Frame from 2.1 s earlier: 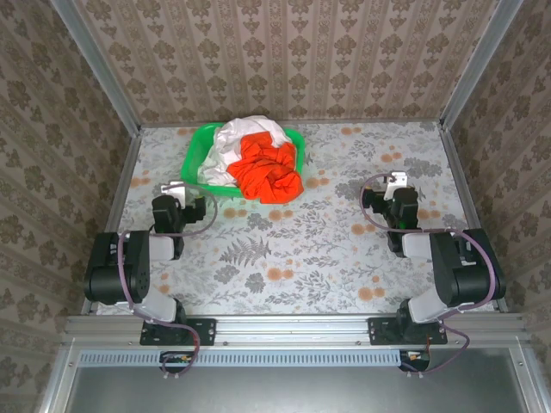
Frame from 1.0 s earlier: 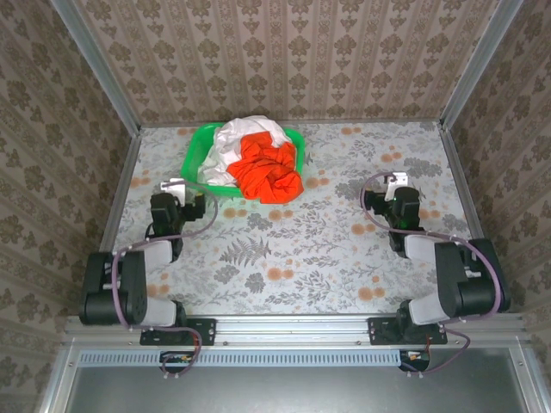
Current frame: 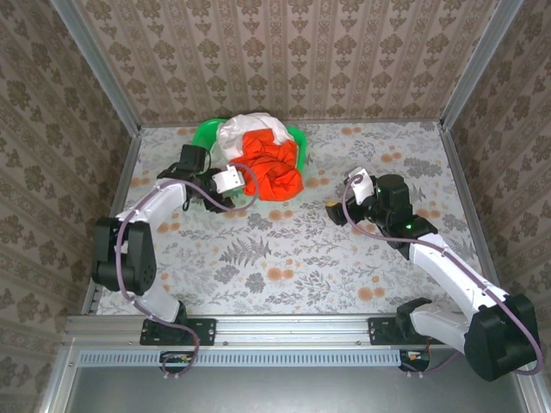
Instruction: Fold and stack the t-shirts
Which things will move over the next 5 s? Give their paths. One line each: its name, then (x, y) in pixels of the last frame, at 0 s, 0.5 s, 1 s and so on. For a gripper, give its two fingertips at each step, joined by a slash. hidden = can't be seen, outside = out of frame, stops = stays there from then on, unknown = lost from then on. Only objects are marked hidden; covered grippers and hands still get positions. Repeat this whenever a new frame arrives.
green laundry basket: (245, 158) (254, 152) (254, 152) (231, 152) (181, 159) (145, 169) (139, 173) stops
white t-shirt: (244, 147) (253, 140) (253, 140) (227, 142) (173, 153) (139, 168) (134, 173) stops
orange t-shirt: (267, 167) (275, 159) (275, 159) (260, 148) (210, 137) (166, 138) (155, 140) (159, 144) (172, 126) (187, 104) (201, 83)
robot's left gripper: (226, 184)/(233, 202) (235, 173)/(239, 192) (240, 170)/(243, 187) (238, 175)/(239, 179) (210, 173)/(214, 174) (179, 175)/(183, 175) (170, 174)/(188, 175) (147, 142)/(178, 137) (161, 152)/(175, 147) (157, 117)/(157, 117) (196, 55)/(197, 55)
robot's right gripper: (329, 202)/(355, 184) (331, 204)/(356, 185) (331, 203)/(357, 186) (324, 206)/(348, 184) (273, 201)/(290, 173) (263, 204)/(278, 176) (264, 199)/(282, 172) (263, 190)/(283, 165) (264, 189)/(285, 164) (275, 180)/(297, 156) (290, 174)/(318, 160)

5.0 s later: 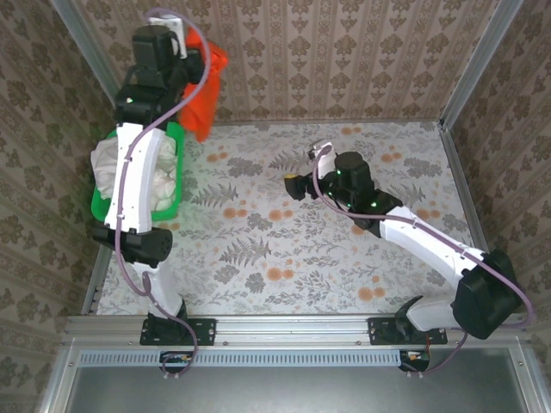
orange t-shirt: (201, 83) (248, 129) (291, 172) (291, 172) (292, 170) (296, 152) (299, 108) (296, 142) (310, 149) (299, 201) (305, 203)
robot's left gripper: (192, 54)/(192, 54) (258, 142)/(281, 146) (234, 173)/(263, 166) (256, 180)/(272, 169) (271, 171)/(271, 170) (269, 137)/(269, 137) (267, 58)/(267, 58) (282, 85)/(282, 85) (282, 102)/(287, 100) (221, 170)/(244, 155) (264, 202)/(289, 202)
robot's right gripper: (288, 175)/(315, 160) (343, 165)/(372, 172) (337, 177)/(362, 190) (318, 178)/(339, 192) (311, 177)/(319, 182) (325, 140)/(325, 140) (352, 90)/(352, 90) (347, 123)/(347, 123) (329, 141)/(329, 141) (301, 180)/(323, 174) (315, 193)/(326, 196)

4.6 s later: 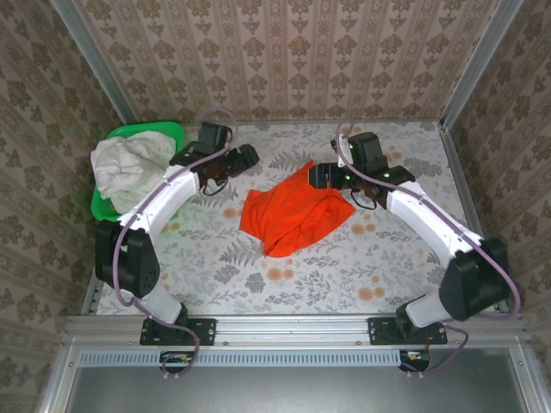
orange t-shirt: (297, 212) (308, 199) (320, 187) (331, 176) (339, 158) (345, 145) (345, 138) (346, 131) (343, 160) (336, 201) (323, 201)
robot's left gripper: (232, 172)/(253, 159) (262, 208)/(287, 211) (269, 219)/(295, 234) (250, 201)/(278, 209) (276, 165)/(302, 174) (305, 175)/(326, 189) (320, 198)/(335, 211) (292, 167)/(292, 167) (232, 141)/(232, 141) (244, 194)/(244, 194) (249, 171)/(256, 173)
robot's right gripper: (311, 176)/(331, 174) (315, 191)/(320, 193) (317, 155)/(317, 155) (333, 110)/(334, 110) (342, 73)/(342, 73) (352, 71)/(352, 71) (363, 58)/(363, 58) (392, 45)/(392, 45) (418, 83)/(418, 83) (385, 140)/(386, 140) (369, 145)/(369, 145)

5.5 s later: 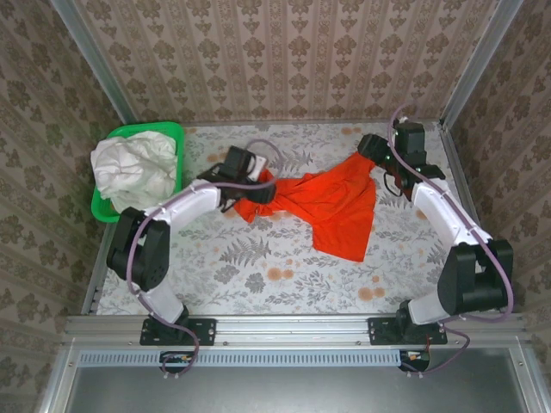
orange t-shirt: (323, 202) (323, 202) (323, 202) (323, 202) (323, 202) (323, 202) (323, 202) (323, 202) (323, 202) (320, 202) (300, 195)
robot's left gripper: (249, 184)/(270, 191) (246, 201)/(260, 204) (240, 209)/(252, 209) (241, 194)/(241, 194) (232, 186)/(241, 183) (245, 201)/(251, 198) (246, 205)/(252, 201) (248, 204)/(255, 199) (254, 208)/(256, 206) (245, 193)/(245, 193) (211, 143)/(211, 143)
robot's right gripper: (364, 143)/(381, 151) (366, 155)/(383, 164) (365, 160)/(383, 169) (364, 161)/(381, 171) (363, 161)/(380, 171) (362, 161)/(379, 171) stops

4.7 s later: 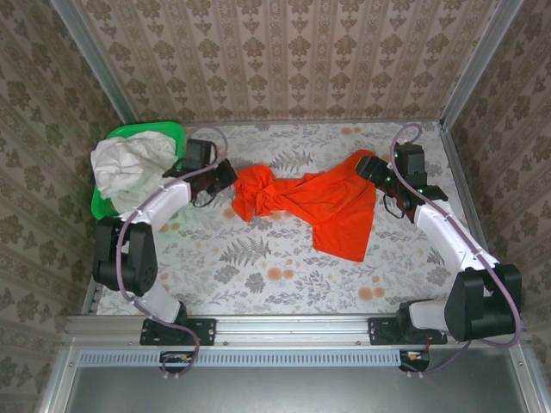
orange t-shirt: (319, 201) (287, 190) (297, 193) (309, 197) (320, 200) (325, 200) (324, 199) (317, 196) stops
robot's left gripper: (234, 177)/(234, 177) (206, 140)/(210, 137) (198, 165)/(219, 149) (209, 172)/(233, 158) (225, 191)/(247, 175) (250, 215)/(260, 203) (252, 204)/(252, 204) (247, 174)/(247, 174) (246, 140)/(268, 126) (215, 194)/(233, 177) (220, 207)/(227, 197)
robot's right gripper: (362, 165)/(380, 175) (360, 165)/(378, 175) (308, 178)/(330, 178) (287, 205)/(304, 205) (336, 203)/(351, 210) stops

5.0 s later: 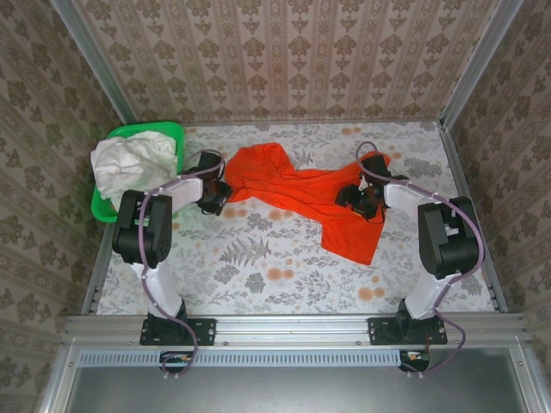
orange t-shirt: (313, 194) (313, 194) (311, 196) (307, 199) (305, 202) (305, 208) (305, 214) (305, 215) (305, 215) (305, 215) (302, 202)
robot's left gripper: (221, 208)/(227, 198) (223, 201)/(223, 201) (216, 207)/(216, 207) (208, 221)/(208, 221) (207, 223)/(207, 223) (204, 225)/(204, 225) (204, 229)/(204, 229) (205, 232)/(205, 232) (205, 231)/(205, 231) (205, 231)/(205, 231) (203, 226)/(203, 226)
robot's right gripper: (339, 203)/(354, 211) (340, 201)/(355, 209) (369, 212)/(385, 223) (367, 243)/(378, 251) (369, 251)/(369, 251) (386, 253)/(387, 253) (377, 253)/(391, 265) (374, 242)/(384, 249) (375, 245)/(386, 252) (374, 248)/(385, 255) (382, 238)/(383, 238)

